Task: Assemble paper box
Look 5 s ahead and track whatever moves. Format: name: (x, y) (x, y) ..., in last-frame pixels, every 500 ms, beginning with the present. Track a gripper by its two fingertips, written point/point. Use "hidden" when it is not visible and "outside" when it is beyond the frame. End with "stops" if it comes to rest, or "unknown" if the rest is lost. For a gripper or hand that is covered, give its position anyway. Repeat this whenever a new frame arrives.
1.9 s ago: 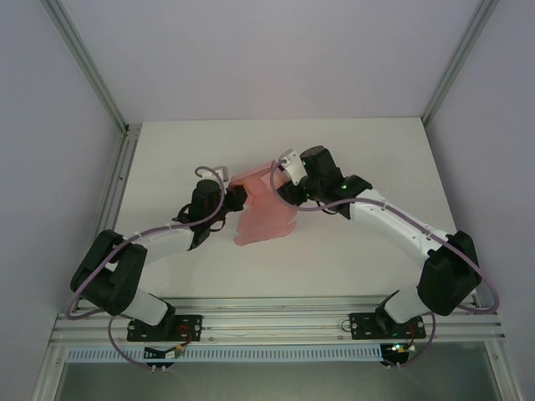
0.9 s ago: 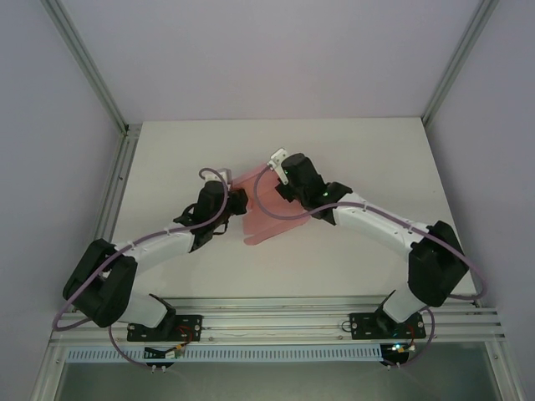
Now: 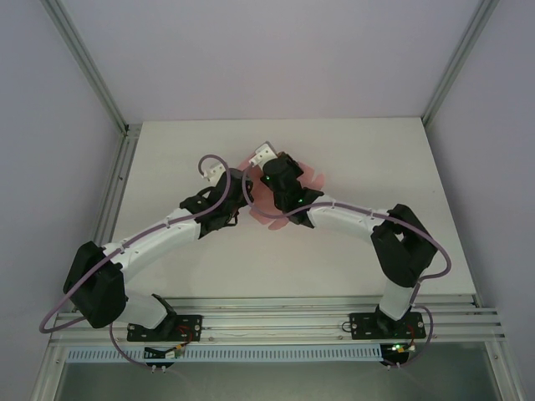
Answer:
pink paper box: (282, 190) (282, 191) (278, 195) (275, 198) (262, 221) (243, 239) (241, 230) (252, 228) stops
robot's left gripper: (239, 189)/(241, 188) (241, 189)/(242, 188) (241, 189)/(243, 188) (239, 187)/(241, 187) (242, 182)/(244, 182) (251, 205)/(252, 206) (264, 209)/(264, 211) (279, 203)/(271, 219) (283, 159)/(289, 192) (168, 170)/(200, 167) (167, 198)/(198, 191)
robot's right gripper: (283, 155)/(284, 154) (284, 156)/(285, 156) (284, 177)/(301, 166) (276, 196)/(299, 176) (304, 185)/(335, 170) (325, 183)/(357, 179) (330, 190)/(362, 188) (334, 194)/(366, 193) (318, 205)/(346, 199) (282, 202)/(293, 179) (256, 215)/(252, 189)

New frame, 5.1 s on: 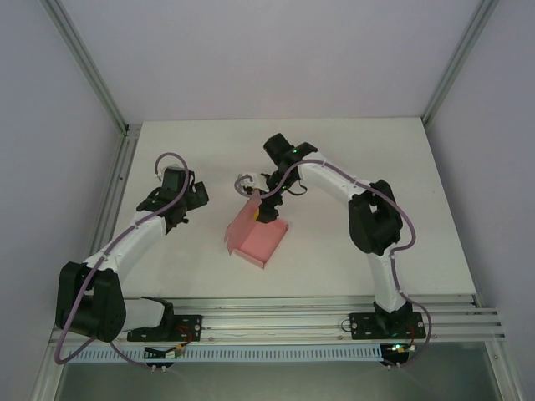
pink paper box: (255, 230) (245, 231) (258, 220) (269, 212) (269, 211) (270, 211) (270, 211) (271, 207) (272, 200) (273, 191) (273, 184)
robot's left gripper: (168, 198)/(198, 191) (169, 198)/(199, 192) (166, 194)/(197, 188) (177, 187)/(208, 187) (202, 192)/(226, 208) (220, 182)/(238, 202) (236, 179)/(245, 199) (242, 186)/(245, 194) (248, 186)/(248, 186) (254, 174)/(254, 174) (253, 165)/(253, 165)
robot's right gripper: (256, 218)/(250, 194) (259, 211)/(258, 207) (279, 204)/(279, 203) (290, 197)/(291, 197) (299, 207)/(304, 186) (303, 205)/(311, 185) (302, 206)/(309, 192) (303, 199)/(306, 195) (304, 194)/(304, 194) (301, 184)/(301, 184) (296, 179)/(296, 179)

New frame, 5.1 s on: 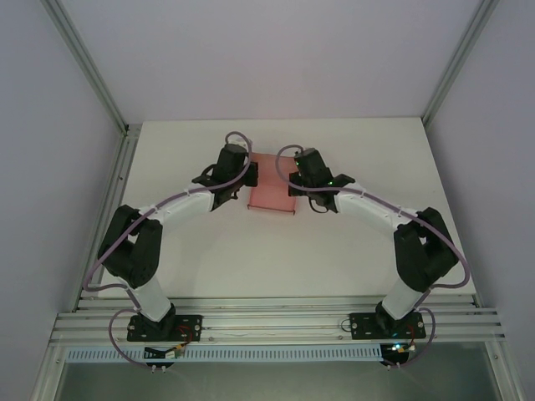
pink paper box: (273, 183) (271, 187) (270, 197) (272, 201) (273, 203) (273, 203) (276, 206) stops
robot's left gripper: (253, 165)/(254, 165) (253, 173)/(253, 173) (251, 186)/(254, 187) (236, 198)/(261, 204) (213, 189)/(242, 187) (234, 195)/(256, 190) (245, 207)/(260, 203) (253, 207)/(263, 206) (250, 208)/(254, 207) stops
robot's right gripper: (296, 179)/(296, 179) (294, 186)/(295, 186) (294, 196)/(295, 196) (298, 206)/(298, 206) (297, 206)/(298, 206) (298, 207)/(298, 207) (297, 213)/(312, 211) (303, 206)/(332, 204) (294, 197)/(319, 201) (280, 205)/(294, 213) (280, 202)/(286, 207)

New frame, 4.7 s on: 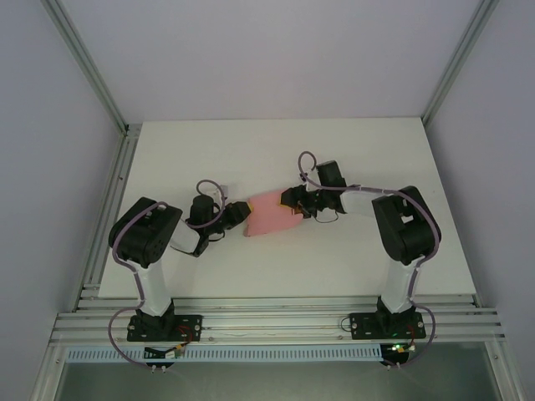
pink paper box: (273, 212) (280, 209) (286, 205) (290, 203) (288, 205) (281, 212) (271, 223) (270, 226) (269, 224) (267, 221) (265, 218)
robot's left gripper: (249, 208)/(253, 206) (244, 197)/(259, 194) (269, 189)/(284, 217) (276, 196)/(286, 225) (277, 198)/(281, 209) (273, 201)/(275, 214) (265, 219)/(264, 230) (265, 219)/(264, 231) (265, 218)/(264, 230) (264, 214)/(265, 225) (263, 212)/(265, 223)
robot's right gripper: (278, 203)/(286, 209) (283, 198)/(289, 203) (295, 196)/(301, 205) (294, 195)/(299, 207) (293, 191)/(299, 208) (329, 168)/(352, 182) (303, 203)/(311, 190) (296, 214)/(302, 204) (296, 213)/(297, 211) (290, 205)/(290, 205) (289, 204)/(289, 204)

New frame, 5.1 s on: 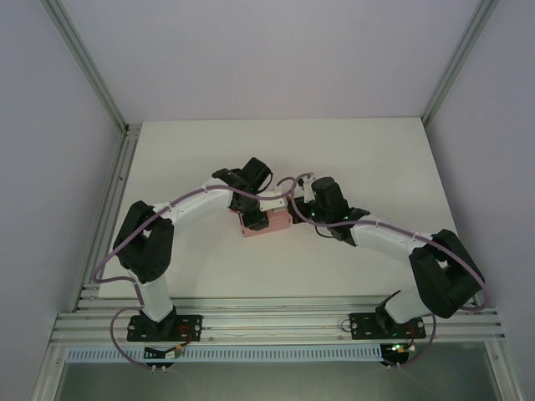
robot's left gripper: (263, 212)/(265, 223) (264, 206)/(267, 220) (260, 180)/(272, 209) (226, 194)/(240, 212) (223, 199)/(232, 209) (231, 202)/(231, 202) (234, 201)/(234, 201) (233, 209)/(233, 209) (234, 214)/(234, 214) (231, 217)/(243, 217) (209, 221)/(235, 208)

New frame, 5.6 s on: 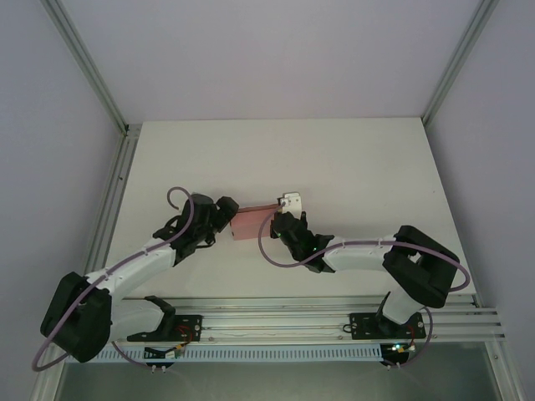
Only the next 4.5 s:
robot's left gripper: (217, 223)/(235, 206) (229, 217)/(237, 208) (229, 218)/(237, 212) (230, 218)/(237, 212) (226, 223)/(237, 215) (218, 227)/(231, 216) (228, 220)/(230, 219) (233, 214)/(234, 214) (220, 219)/(244, 215) (168, 200)/(194, 184)
robot's right gripper: (280, 211)/(280, 211) (276, 214)/(283, 213) (268, 215)/(291, 210) (278, 209)/(296, 208) (280, 212)/(292, 211) (278, 211)/(290, 210) (277, 211)/(289, 211) (279, 209)/(291, 209) (274, 207)/(290, 205) (254, 211)/(270, 187)

